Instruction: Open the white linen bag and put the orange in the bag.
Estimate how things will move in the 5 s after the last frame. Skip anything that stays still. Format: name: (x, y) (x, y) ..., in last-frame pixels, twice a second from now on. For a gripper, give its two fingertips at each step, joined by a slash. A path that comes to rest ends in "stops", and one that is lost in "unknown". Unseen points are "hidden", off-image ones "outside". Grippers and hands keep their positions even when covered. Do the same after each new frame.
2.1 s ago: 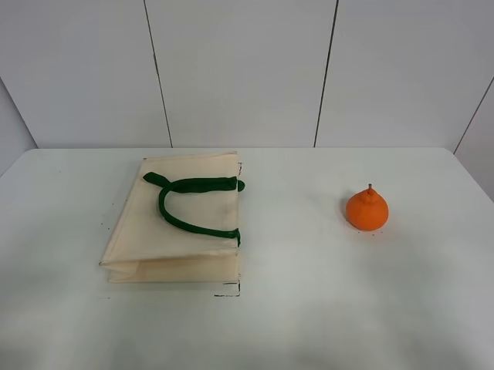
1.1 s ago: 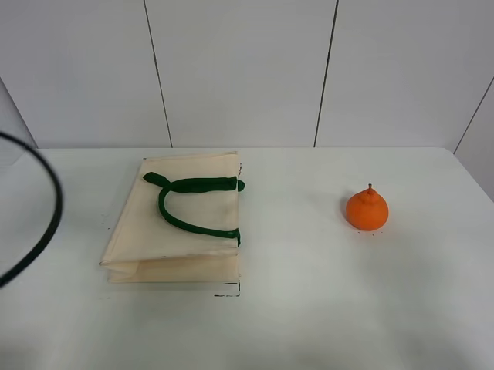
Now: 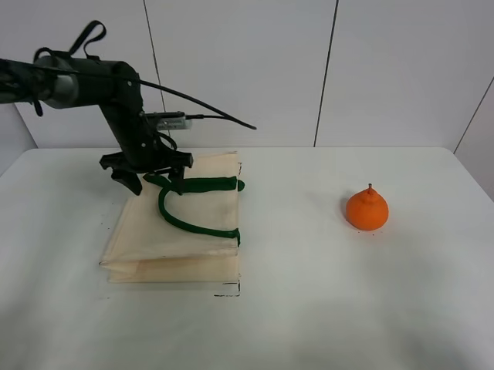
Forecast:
white linen bag with green handles: (179, 218) (179, 218) (179, 218) (178, 212) (176, 203) (181, 198) (186, 197) stops
orange: (367, 210) (367, 210) (367, 210) (367, 210) (367, 210) (367, 210) (366, 209) (365, 208) (366, 196) (330, 159) (245, 130)
left gripper: (138, 195)/(181, 194) (148, 214)/(187, 213) (157, 214)/(176, 213) (160, 162)/(166, 161) (156, 82)/(163, 83) (152, 61)/(160, 63) (153, 61)/(161, 62) (154, 61)/(161, 62) (154, 61)/(161, 62) (152, 58)/(160, 60) (149, 53)/(157, 55)
right gripper: outside outside outside outside outside (419, 184)/(484, 177) (371, 186)/(418, 182) (357, 212)/(392, 207) (365, 197)/(384, 189) (331, 159)/(349, 151) (247, 130)/(267, 122)

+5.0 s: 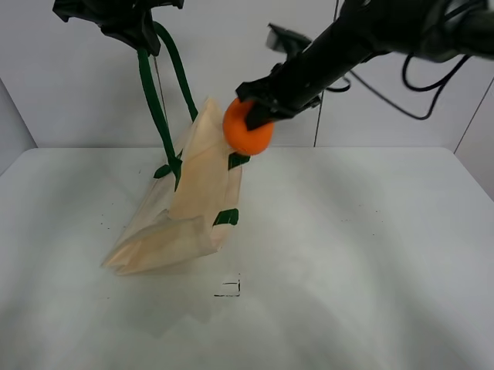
white linen bag with green handles: (185, 196) (187, 197) (189, 199) (189, 200) (190, 200) (191, 200) (191, 200) (191, 200) (190, 206) (188, 213) (188, 217)
orange: (248, 127) (217, 162) (186, 197) (178, 206) (178, 207) (178, 207) (178, 207) (178, 207) hidden hidden hidden
left gripper: (149, 53)/(157, 55) (149, 53)/(157, 55) (149, 53)/(157, 55) (149, 53)/(157, 55) (150, 58)/(157, 60) (150, 59)/(157, 61) (150, 59)/(157, 61) (150, 59)/(158, 61) (163, 89)/(170, 90) (180, 130)/(187, 131) (172, 160)/(187, 161)
right gripper: (249, 129)/(268, 120) (226, 151)/(256, 142) (204, 173)/(244, 164) (256, 169)/(297, 153) (342, 156)/(385, 152) (363, 148)/(408, 145) (394, 186)/(449, 182) (451, 286)/(486, 288) outside outside outside

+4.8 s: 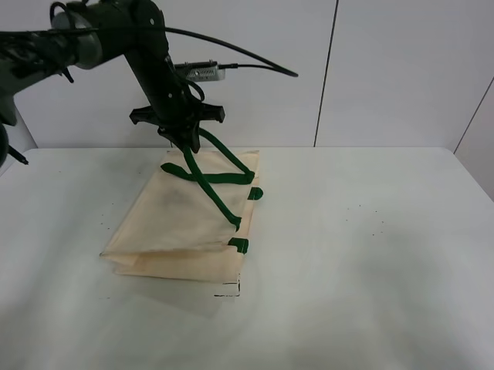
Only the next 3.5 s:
left gripper: (188, 152)/(196, 153) (154, 168)/(178, 170) (115, 174)/(147, 175) (79, 170)/(115, 167) (66, 170)/(107, 165) outside outside outside

